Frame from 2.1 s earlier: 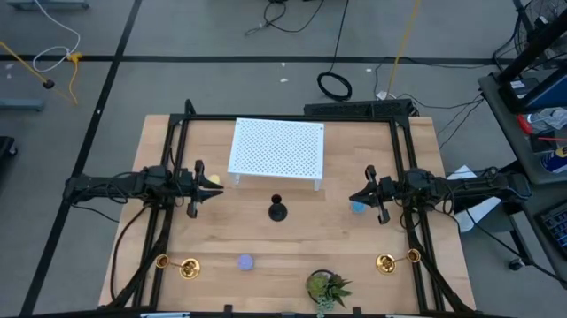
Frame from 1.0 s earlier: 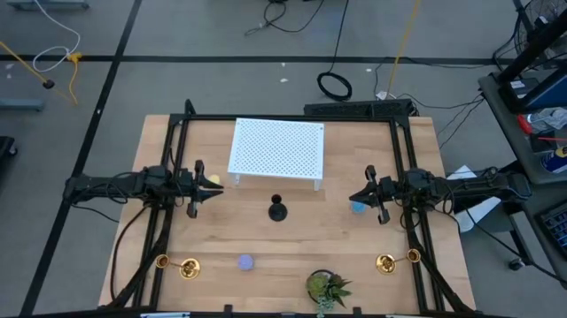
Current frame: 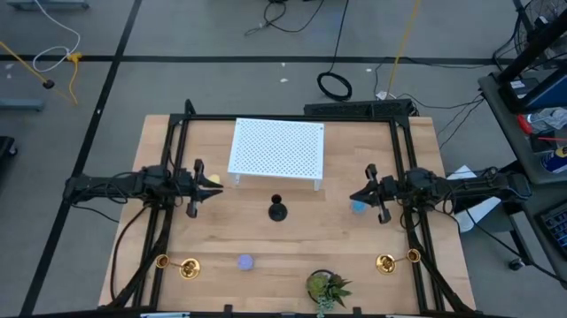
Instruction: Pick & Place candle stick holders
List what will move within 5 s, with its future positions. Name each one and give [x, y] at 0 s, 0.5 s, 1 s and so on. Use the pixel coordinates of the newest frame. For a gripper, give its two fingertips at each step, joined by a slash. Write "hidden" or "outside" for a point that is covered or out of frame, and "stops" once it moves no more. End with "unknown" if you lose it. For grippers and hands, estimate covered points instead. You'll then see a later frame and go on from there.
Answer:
white perforated shelf: [276, 150] [276, 150] [276, 150] [276, 150] [275, 150] [270, 150] [264, 149] stops
robot's left gripper: [223, 187]/[223, 191] [223, 186]/[222, 189] [222, 178]/[222, 182] [224, 171]/[224, 183] [229, 174]/[229, 186] [227, 171]/[228, 183] stops
robot's right gripper: [350, 199]/[350, 199] [354, 195]/[354, 195] [348, 184]/[349, 176] [343, 190]/[342, 181] [314, 196]/[313, 187] [288, 207]/[287, 198] [289, 204]/[289, 194] [281, 206]/[281, 195] [279, 209]/[278, 191] [275, 207]/[275, 191] [273, 204]/[273, 192]

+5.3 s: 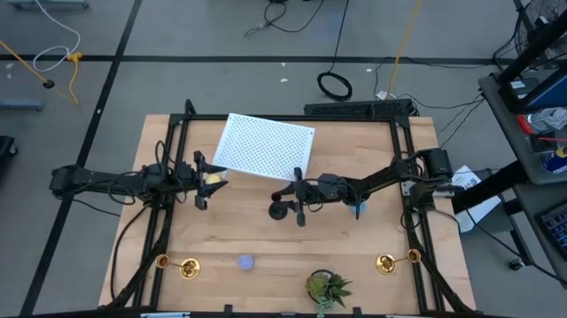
black candlestick holder: [277, 207] [283, 206] [287, 166] [270, 125] [268, 119] stops
robot's right gripper: [273, 201]/[273, 196] [282, 200]/[281, 193] [291, 157]/[292, 150] [267, 118]/[269, 111] [266, 109]/[269, 103] [266, 110]/[270, 100] [293, 134]/[296, 121] [349, 195]/[344, 180] [394, 237]/[379, 229] [400, 244]/[386, 239] [413, 251]/[398, 249]

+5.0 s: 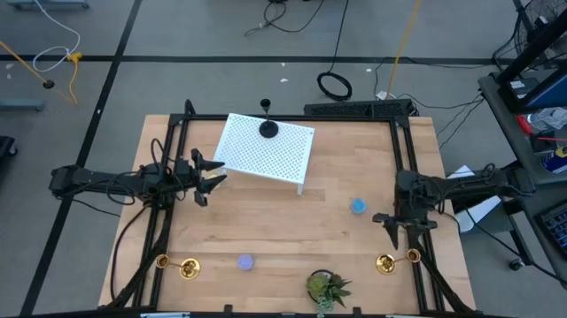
gold candlestick holder: [397, 261] [397, 261] [397, 261] [368, 237] [334, 184] [314, 142] [300, 116] stops
robot's left gripper: [225, 164]/[227, 176] [224, 160]/[226, 171] [224, 160]/[226, 171] [224, 160]/[226, 171] [224, 160]/[226, 171] [224, 162]/[227, 173] [227, 171]/[228, 183] [228, 202]/[222, 214] [224, 213]/[216, 224] [211, 231]/[200, 239] [184, 249]/[172, 252]
robot's right gripper: [413, 251]/[398, 249] [413, 265]/[398, 263] [401, 270]/[393, 269] [364, 249]/[364, 248] [334, 178]/[334, 177] [294, 119]/[294, 119] [294, 107]/[294, 107] [294, 108]/[295, 107] [293, 111]/[296, 105] [293, 115]/[298, 107] [293, 116]/[298, 108]

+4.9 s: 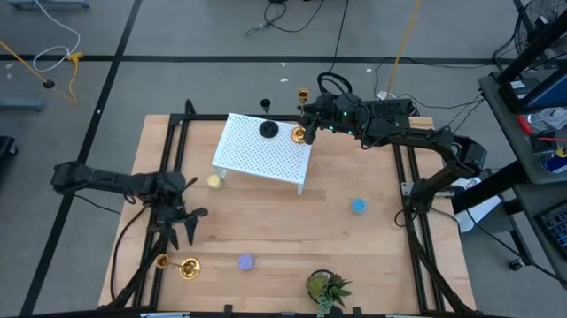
gold candlestick holder: [179, 266] [179, 266] [179, 266] [179, 266] [180, 265] [190, 252] [209, 223] [224, 186] [225, 128] [231, 107] [235, 107]
robot's left gripper: [190, 246]/[177, 250] [179, 256]/[166, 259] [181, 260]/[168, 264] [182, 261]/[169, 266] [189, 266]/[175, 271] [190, 268]/[184, 270] [208, 252]/[208, 253] [230, 177]/[230, 178] [228, 115]/[228, 116] [235, 97]/[235, 97] [240, 99]/[240, 99]
robot's right gripper: [292, 116]/[298, 108] [292, 118]/[297, 109] [298, 123]/[304, 110] [313, 143]/[318, 130] [312, 150]/[316, 137] [312, 150]/[316, 137] [312, 150]/[316, 137] [311, 149]/[315, 136] [311, 149]/[314, 136] [309, 155]/[312, 142] [310, 158]/[313, 145]

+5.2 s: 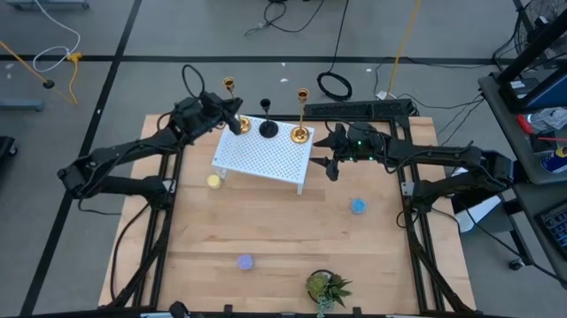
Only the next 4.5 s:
robot's left gripper: [239, 99]/[241, 101] [232, 102]/[239, 110] [225, 140]/[231, 148] [215, 164]/[219, 173] [207, 170]/[215, 181] [206, 175]/[216, 185] [203, 175]/[214, 184] [203, 184]/[214, 192] [208, 182]/[219, 190] [212, 183]/[222, 190]

